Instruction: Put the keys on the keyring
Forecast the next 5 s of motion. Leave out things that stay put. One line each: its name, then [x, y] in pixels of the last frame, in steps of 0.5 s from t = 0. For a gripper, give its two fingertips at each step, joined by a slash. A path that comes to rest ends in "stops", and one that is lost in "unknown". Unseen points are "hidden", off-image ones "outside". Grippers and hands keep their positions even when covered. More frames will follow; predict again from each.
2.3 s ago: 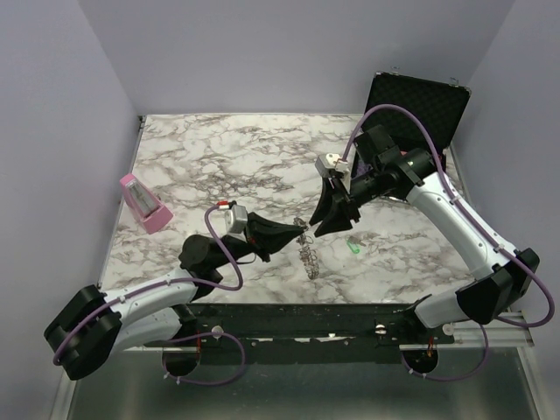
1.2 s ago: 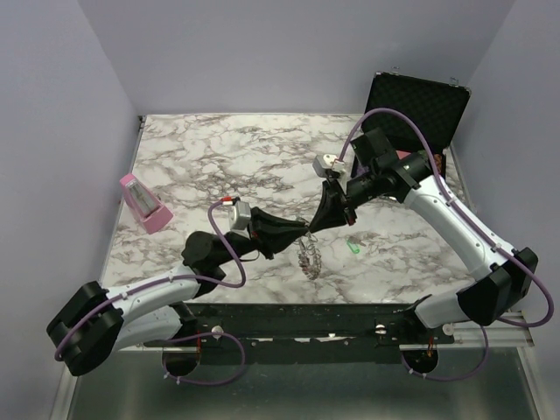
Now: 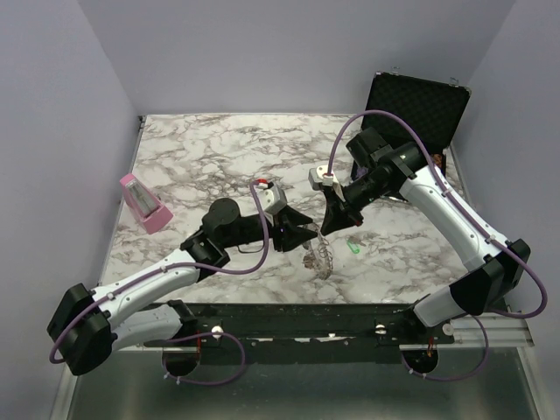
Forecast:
metal keyring with many small rings: [320, 251] [315, 252] [321, 254] [326, 252] [324, 254] [316, 249] [309, 254] [303, 259] [301, 264] [299, 269] [305, 270]
robot's left gripper: [313, 221]/[318, 233] [322, 227]/[322, 228] [320, 228]/[322, 233] [313, 220]/[318, 240] [317, 227]/[320, 237] [320, 231]/[320, 231] [314, 233]/[314, 233] [305, 236]/[305, 236] [305, 243]/[305, 243] [301, 251]/[301, 251] [305, 254]/[305, 254]
robot's right gripper: [321, 233]/[321, 233] [321, 233]/[321, 233] [322, 233]/[322, 233] [322, 234]/[322, 234] [322, 234]/[322, 234] [322, 234]/[322, 234] [323, 242]/[317, 228] [330, 250]/[322, 234] [326, 246]/[321, 236] [331, 257]/[321, 240] [334, 262]/[324, 244]

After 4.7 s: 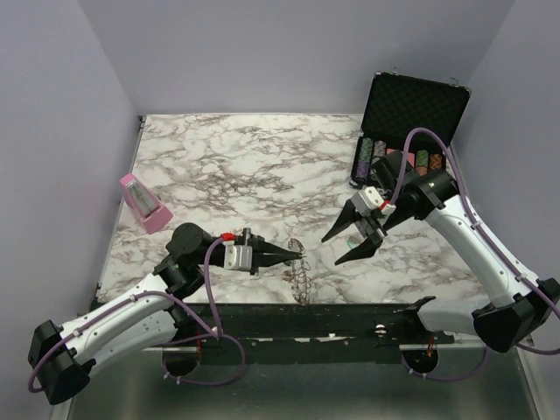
metal keyring with many small rings: [298, 271] [312, 264] [318, 259] [319, 259] [320, 257] [319, 256] [317, 257] [315, 259] [316, 258] [317, 258] [309, 264]
robot's left gripper: [302, 256]/[302, 256] [314, 248]/[314, 248] [318, 241]/[318, 241] [319, 239]/[319, 239] [317, 234]/[319, 241] [311, 233]/[314, 245] [316, 231]/[319, 239] [317, 234]/[319, 238] stops
robot's right gripper: [335, 263]/[322, 241] [330, 256]/[322, 244] [323, 246]/[319, 237] [321, 241]/[319, 238] [320, 238]/[320, 238] [320, 237]/[320, 237] [320, 237]/[320, 237] [320, 238]/[320, 238] [320, 238]/[320, 238] [320, 238]/[320, 238] [323, 246]/[317, 231]

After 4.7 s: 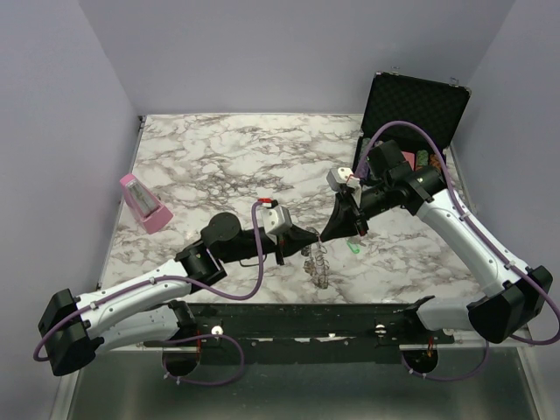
metal keyring with many small rings: [317, 258] [306, 267] [295, 276] [289, 287] [285, 280] [279, 250] [273, 240] [270, 252] stops
robot's left gripper: [319, 238]/[319, 238] [311, 243]/[311, 243] [296, 257]/[296, 257] [285, 275]/[285, 275] [286, 273]/[286, 273] [277, 225]/[277, 225] [270, 232]/[270, 232] [269, 235]/[269, 235] stops
robot's right gripper: [320, 238]/[320, 238] [328, 245]/[320, 223] [340, 256]/[333, 229] [342, 261]/[336, 234] [344, 253]/[341, 229] [355, 234]/[364, 219] [354, 238]/[361, 232] [349, 235]/[354, 230] [349, 237]/[352, 233] stops

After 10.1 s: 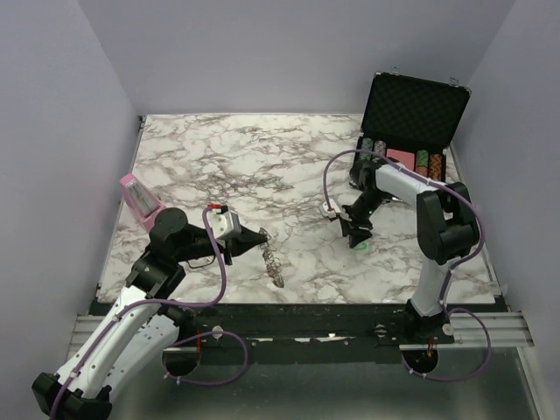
key with green tag: [359, 245] [359, 245] [359, 245] [359, 245] [360, 246] [361, 246] [360, 246] [359, 246] [346, 229] [361, 223] [358, 234]
robot's right gripper: [351, 247]/[345, 237] [351, 249]/[345, 239] [351, 249]/[345, 241] [352, 250]/[347, 243] [352, 251]/[348, 244] [352, 249]/[349, 245] [351, 248]/[350, 247] [351, 247]/[351, 247] [342, 227]/[342, 227] [355, 218]/[355, 218] [358, 235]/[358, 235]

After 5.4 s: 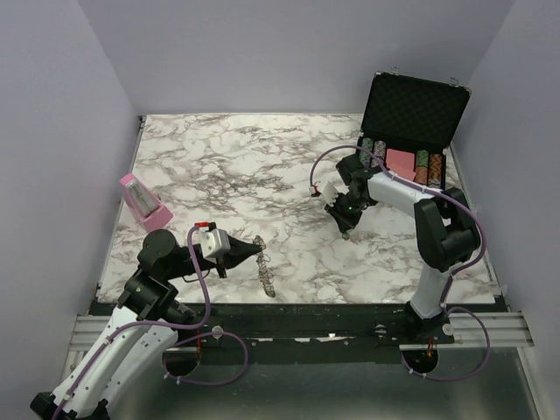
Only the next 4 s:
metal keyring with many small rings: [264, 266] [264, 265] [264, 264] [265, 265] [264, 266] [264, 265] [265, 264] [269, 259] [284, 268]
key with green tag: [346, 234] [346, 234] [349, 236] [350, 236] [349, 237] [344, 230] [332, 213] [326, 218] [326, 239]
robot's left gripper: [262, 248]/[262, 248] [262, 248]/[262, 248] [262, 249]/[262, 249] [262, 249]/[262, 249] [262, 249]/[262, 249] [262, 249]/[262, 249] [263, 248]/[263, 248] [264, 241]/[264, 241] [283, 253]/[283, 253]
robot's right gripper: [342, 231]/[342, 231] [340, 231]/[341, 231] [341, 233]/[342, 231] [342, 232]/[343, 230] [344, 233]/[345, 232] [345, 231]/[345, 231] [336, 206]/[336, 206] [324, 210]/[324, 210] [327, 237]/[327, 237]

